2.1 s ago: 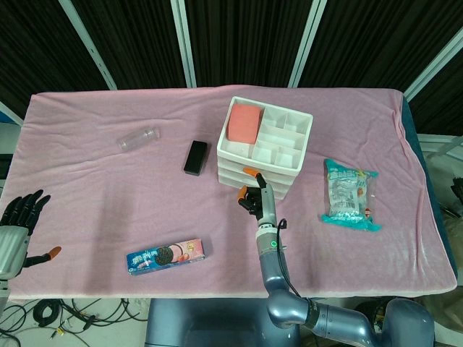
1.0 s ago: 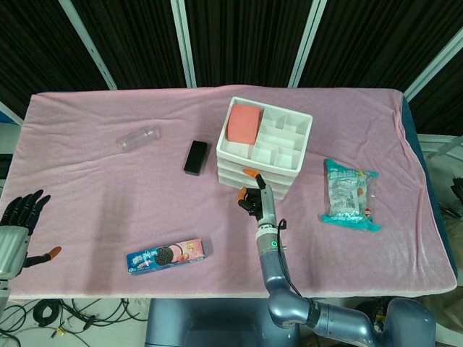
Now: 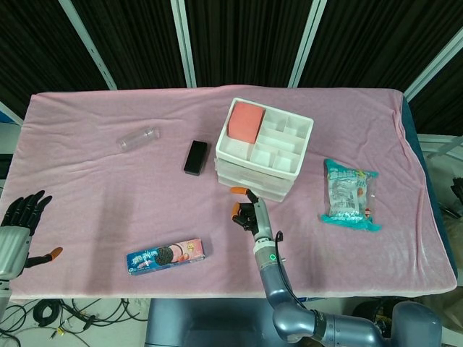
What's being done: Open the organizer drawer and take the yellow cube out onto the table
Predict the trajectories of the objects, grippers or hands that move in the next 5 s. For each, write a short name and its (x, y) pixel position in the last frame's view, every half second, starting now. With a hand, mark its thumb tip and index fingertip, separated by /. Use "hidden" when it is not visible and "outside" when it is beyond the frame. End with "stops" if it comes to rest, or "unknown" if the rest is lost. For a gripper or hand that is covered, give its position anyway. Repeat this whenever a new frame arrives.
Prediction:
clear plastic drawer: (260, 160) (260, 160) (260, 160) (260, 160) (260, 160) (260, 160) (259, 162) (257, 168) (257, 172) (255, 177) (254, 179)
teal binder clip: hidden hidden hidden hidden hidden hidden hidden (229, 169) (229, 172) (227, 178) (226, 181)
right robot hand: (237, 204)/(231, 189) (239, 207)/(232, 191) (242, 200)/(234, 178) (253, 189)/(244, 166) (252, 188)/(244, 166) (253, 190)/(244, 167) (252, 191)/(243, 172) (249, 193)/(242, 179) (249, 197)/(242, 185) (247, 202)/(240, 190) (245, 204)/(239, 192)

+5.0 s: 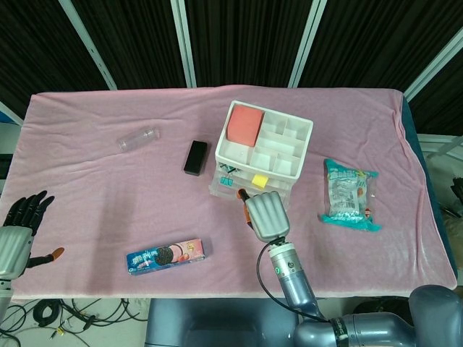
clear plastic drawer: (254, 179) (252, 186) (251, 192) stops
yellow cube: (260, 180) (258, 186) (258, 191) (257, 192) hidden (257, 192) (257, 192) hidden (257, 192) stops
teal binder clip: (226, 181) (224, 187) (224, 193) stops
small green packet: (230, 164) (229, 170) (228, 175) stops
right robot hand: (245, 204)/(239, 192) (242, 207)/(237, 198) (242, 213)/(236, 203) (237, 212)/(226, 188) (250, 205)/(241, 173) (254, 207)/(248, 171) (256, 206)/(249, 176) (255, 202)/(248, 173) (259, 200)/(254, 174) (260, 200)/(255, 175) (259, 201)/(255, 181)

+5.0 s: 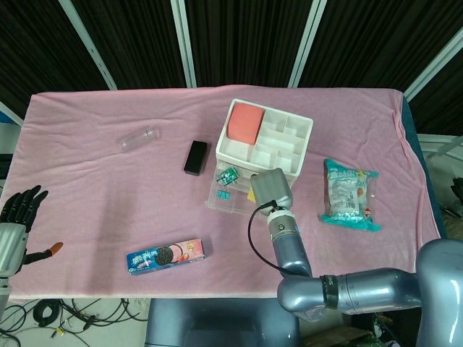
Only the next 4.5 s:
yellow cube: (255, 194) (252, 195) (250, 194) (249, 197) (287, 196) (329, 215) (326, 234) (312, 241) stops
right robot hand: (259, 201)/(255, 181) (257, 201)/(252, 185) (255, 200)/(250, 183) (257, 204)/(251, 184) (295, 202)/(290, 184) (338, 221)/(334, 203) (334, 240)/(330, 223) (318, 246)/(315, 230) (317, 249)/(313, 232) (326, 249)/(320, 218)

